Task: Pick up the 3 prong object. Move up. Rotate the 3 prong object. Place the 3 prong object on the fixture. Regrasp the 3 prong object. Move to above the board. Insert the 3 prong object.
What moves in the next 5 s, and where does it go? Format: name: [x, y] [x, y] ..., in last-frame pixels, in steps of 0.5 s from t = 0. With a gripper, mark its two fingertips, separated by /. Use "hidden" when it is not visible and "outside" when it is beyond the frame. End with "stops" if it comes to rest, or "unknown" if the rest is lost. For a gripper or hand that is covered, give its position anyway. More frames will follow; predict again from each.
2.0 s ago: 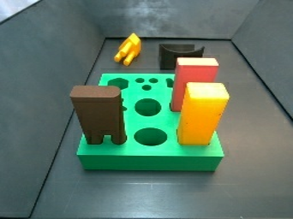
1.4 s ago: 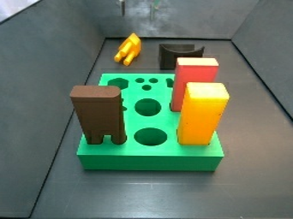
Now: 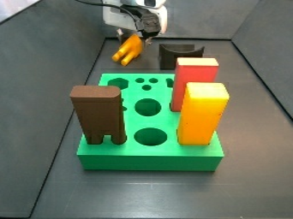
orange three-prong object: [129, 49] [128, 50] [126, 49] [126, 45] [125, 42] [126, 30] [125, 21] [122, 21] [118, 20] [117, 19] [119, 18]
gripper: [146, 52]/[124, 47] [139, 55]/[119, 49] [134, 53]/[124, 50] [134, 53]/[125, 50] [134, 46]/[125, 44] [136, 36]/[126, 34] [136, 28]/[126, 25] [135, 28]/[128, 25] [133, 29]/[130, 25] [131, 29]/[132, 25] [129, 29]/[134, 25]

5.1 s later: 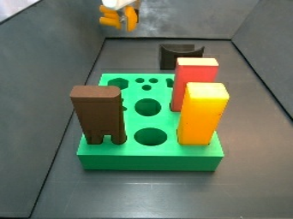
orange three-prong object: [120, 18] [124, 17] [126, 17] [128, 18] [128, 23] [129, 34] [129, 39] [129, 42] [130, 45] stops
gripper: [129, 29]/[134, 25] [127, 28]/[136, 25] [126, 28]/[137, 26] [125, 27]/[137, 27] [125, 31]/[137, 31] [125, 44]/[137, 44] [126, 54]/[137, 54] [120, 48]/[144, 47] [119, 33]/[145, 33] [117, 27]/[143, 25] [119, 30]/[141, 25]

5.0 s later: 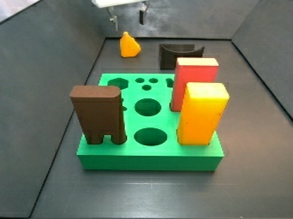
gripper: [119, 30]/[141, 25] [122, 32]/[138, 24] [127, 33]/[134, 23] [132, 33]/[129, 23] [136, 33]/[125, 23] [140, 32]/[122, 24] [143, 30]/[119, 26] [144, 28]/[118, 27] [143, 35]/[118, 34] [143, 47]/[118, 46] [143, 56]/[119, 55]

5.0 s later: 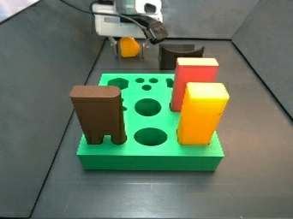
orange three-prong object: [130, 45] [130, 39] [128, 26] [127, 13] [125, 0] [136, 2] [150, 5] [163, 3] [174, 1] [178, 4] [179, 13]
gripper: [143, 56]/[119, 55] [137, 50]/[126, 50] [137, 38]/[126, 37] [137, 21]/[125, 21] [136, 2]/[123, 2] [146, 11]/[133, 12] [159, 16]/[146, 17] [173, 15]/[160, 16] [187, 6]/[172, 7] [194, 6]/[179, 7] [193, 9]/[179, 9]

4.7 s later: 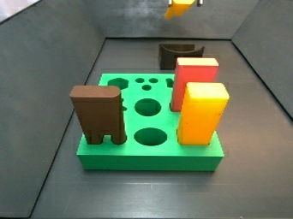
orange three-prong object: [179, 5] [179, 18] [179, 34] [180, 37] [181, 40] stops
gripper: [194, 6]/[179, 6] [191, 19]/[178, 19] [190, 42]/[177, 41] [191, 43]/[178, 43] [200, 41]/[172, 41] [206, 19]/[175, 18] [211, 3]/[177, 0] [211, 2]/outside [209, 3]/outside [207, 1]/outside outside

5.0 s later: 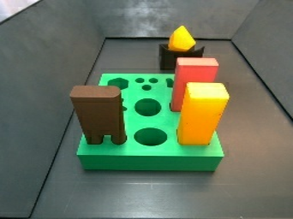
orange three-prong object: [181, 42] [181, 42] [181, 42] [181, 42] [181, 42] [181, 42] [181, 38] [182, 21] [183, 6] hidden hidden
gripper: outside outside [201, 2]/[170, 1] [195, 27]/[167, 27] [193, 44]/[167, 45] [194, 49]/[167, 49] [188, 45]/[176, 45] [193, 24]/[180, 22] outside outside outside

